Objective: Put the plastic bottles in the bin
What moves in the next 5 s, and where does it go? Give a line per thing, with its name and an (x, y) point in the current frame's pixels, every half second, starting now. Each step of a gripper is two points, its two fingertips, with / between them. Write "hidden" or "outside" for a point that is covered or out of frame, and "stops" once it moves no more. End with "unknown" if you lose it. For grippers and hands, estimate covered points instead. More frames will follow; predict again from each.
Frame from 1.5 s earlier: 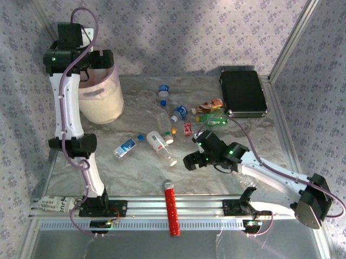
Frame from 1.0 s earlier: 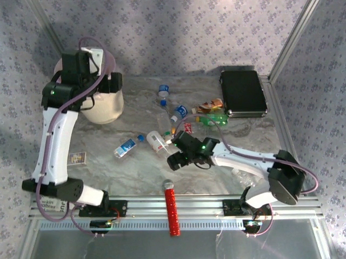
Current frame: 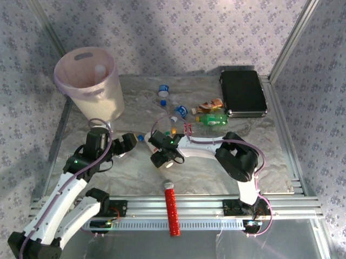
clear bottle with white label: (158, 148) (163, 142) (167, 136) (163, 134) (161, 134) (158, 132) (152, 123) (108, 88) (74, 54) (85, 59) (95, 65)
robot's left gripper: (117, 144)/(133, 138) (125, 144)/(138, 136) (144, 137)/(152, 127) (158, 136)/(166, 127) (159, 133)/(165, 127) (156, 132)/(162, 125) (147, 119)/(155, 114) (100, 84)/(111, 79) (64, 51)/(76, 46) (70, 51)/(82, 48) (89, 65)/(100, 63)
robot's right gripper: (157, 161)/(170, 152) (159, 159)/(169, 153) (168, 148)/(178, 142) (161, 149)/(170, 143) (159, 149)/(168, 143) (160, 152)/(173, 142) (185, 142)/(200, 136) (189, 146)/(204, 142) (191, 146)/(207, 143) (192, 148)/(208, 146) (194, 149)/(211, 147)

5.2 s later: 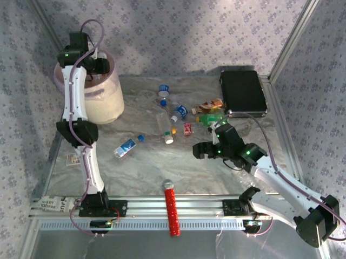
clear bottle with white label: (99, 67) (96, 74) (93, 80) hidden hidden hidden hidden hidden hidden hidden hidden
robot's left gripper: (94, 70)/(105, 69) (95, 72)/(109, 71) (90, 73)/(110, 72) (82, 53)/(107, 55) (119, 60)/(143, 68) (125, 61)/(148, 71) (121, 59)/(144, 70) (120, 60)/(144, 70) (121, 61)/(145, 71) (125, 59)/(148, 70) (128, 65)/(150, 76)
robot's right gripper: (195, 149)/(212, 147) (196, 150)/(213, 147) (197, 150)/(214, 147) (208, 150)/(226, 149) (237, 162)/(258, 171) (229, 169)/(251, 171) (226, 171)/(246, 169) (224, 172)/(238, 170) (217, 160)/(232, 163) (239, 167)/(252, 180) (237, 169)/(248, 182)

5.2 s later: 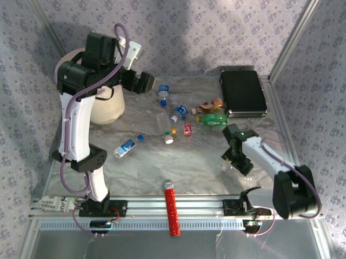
unlabelled clear bottle with white cap: (238, 174) (224, 157) (225, 152) (229, 149) (227, 144) (208, 136) (184, 132) (179, 130) (176, 128) (152, 109) (107, 75)
robot's left gripper: (129, 70)/(150, 80) (122, 89)/(143, 97) (130, 110)/(150, 115) (135, 112)/(154, 113) (140, 117)/(157, 114) (152, 121)/(164, 114) (169, 124)/(179, 117) (173, 121)/(181, 115) (172, 119)/(178, 114) (146, 94)/(154, 89) (91, 62)/(99, 55)
robot's right gripper: (229, 161)/(242, 172) (213, 145)/(228, 154) (215, 148)/(229, 159) (212, 150)/(223, 156) (217, 152)/(225, 155) (206, 148)/(213, 148) (180, 147)/(185, 144) (176, 142)/(181, 138) (173, 140)/(181, 134) (184, 132)/(195, 125) (189, 138)/(200, 133)

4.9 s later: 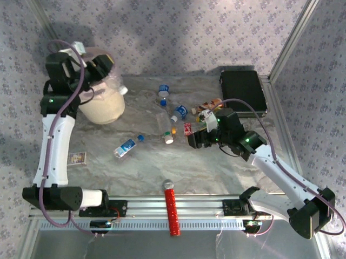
unlabelled clear bottle with white cap: (112, 78) (85, 63) (86, 75) (91, 77) (93, 78) hidden hidden hidden (94, 79) stops
robot's left gripper: (102, 66)/(110, 60) (71, 50)/(79, 43) (77, 67)/(86, 61) (85, 79)/(98, 73) (83, 79)/(101, 71) (75, 64)/(98, 60) (99, 105)/(123, 109) (117, 141)/(136, 146) (118, 147)/(137, 148) (120, 150)/(136, 148) (123, 148)/(134, 147)
robot's right gripper: (188, 138)/(199, 133) (188, 142)/(199, 138) (188, 144)/(199, 140) (188, 144)/(199, 140) (190, 143)/(202, 139) (192, 142)/(204, 138) (195, 142)/(208, 138) (196, 144)/(209, 140) (197, 145)/(210, 141) (199, 147)/(211, 143) (199, 147)/(212, 144)

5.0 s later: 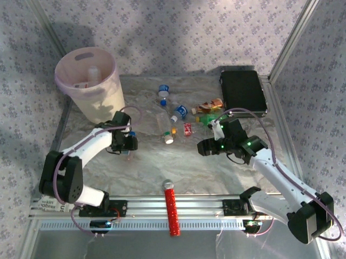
blue-capped bottle with light blue label: (129, 146) (121, 98) (96, 67) (89, 49) (94, 59) (100, 68) hidden (101, 70) stops
robot's left gripper: (123, 148)/(134, 147) (115, 98)/(126, 96) (91, 69)/(100, 64) (87, 55)/(97, 50) (91, 69)/(107, 63) (88, 67)/(105, 62) (101, 62)/(121, 61) (110, 94)/(129, 93) (124, 131)/(139, 126) (132, 141)/(144, 134) (134, 138)/(145, 130)
robot's right gripper: (199, 147)/(212, 144) (199, 146)/(211, 142) (202, 147)/(215, 144) (205, 150)/(218, 147) (206, 150)/(219, 147) (207, 149)/(220, 147) (214, 143)/(228, 143) (200, 144)/(214, 143) (174, 140)/(185, 138) (164, 135)/(175, 133) (164, 137)/(172, 136)

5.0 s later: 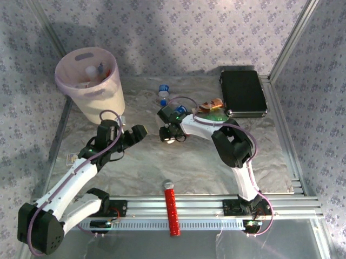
clear bottle with green neck label: (165, 127) (168, 126) (162, 130) (154, 132) (151, 127) (128, 103) (109, 85) (100, 78) (93, 73) (93, 79) (93, 79)
robot's left gripper: (134, 138)/(145, 131) (138, 135)/(148, 125) (145, 132)/(151, 121) (149, 133)/(155, 123) (149, 130)/(154, 124) (135, 109)/(141, 103) (75, 66)/(82, 60) (70, 59)/(79, 54) (87, 72)/(97, 69) (85, 76)/(103, 72) (82, 72)/(95, 70)
robot's right gripper: (164, 137)/(172, 136) (165, 136)/(172, 135) (162, 143)/(168, 141) (154, 145)/(160, 143) (151, 146)/(160, 142) (164, 135)/(178, 129) (178, 144)/(193, 140) (179, 145)/(194, 140) (180, 146)/(195, 141) (184, 143)/(200, 140) (188, 142)/(203, 140)

